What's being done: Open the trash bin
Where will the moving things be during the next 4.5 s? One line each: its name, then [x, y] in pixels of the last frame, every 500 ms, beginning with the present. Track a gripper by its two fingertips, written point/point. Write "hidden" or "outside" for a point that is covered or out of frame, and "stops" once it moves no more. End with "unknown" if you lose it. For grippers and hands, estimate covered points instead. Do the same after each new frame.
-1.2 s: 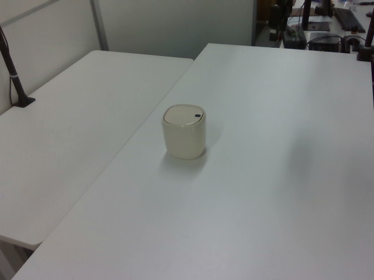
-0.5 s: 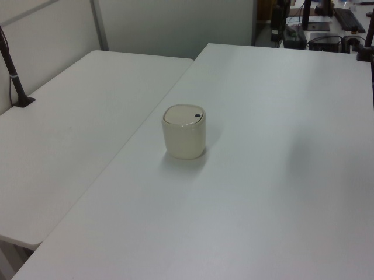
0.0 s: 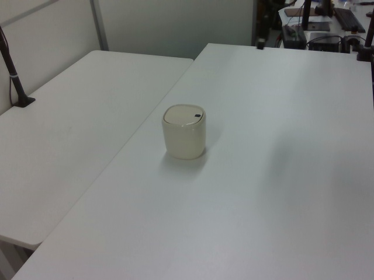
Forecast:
gripper: [265, 40]/[261, 49] [217, 64]/[216, 64] [195, 94]/[195, 94] [196, 109]/[196, 109] [193, 115]/[193, 115] [193, 116]/[192, 116] [203, 95]/[203, 95] [250, 57]/[243, 59] [289, 37]/[271, 46] [295, 26]/[283, 34]

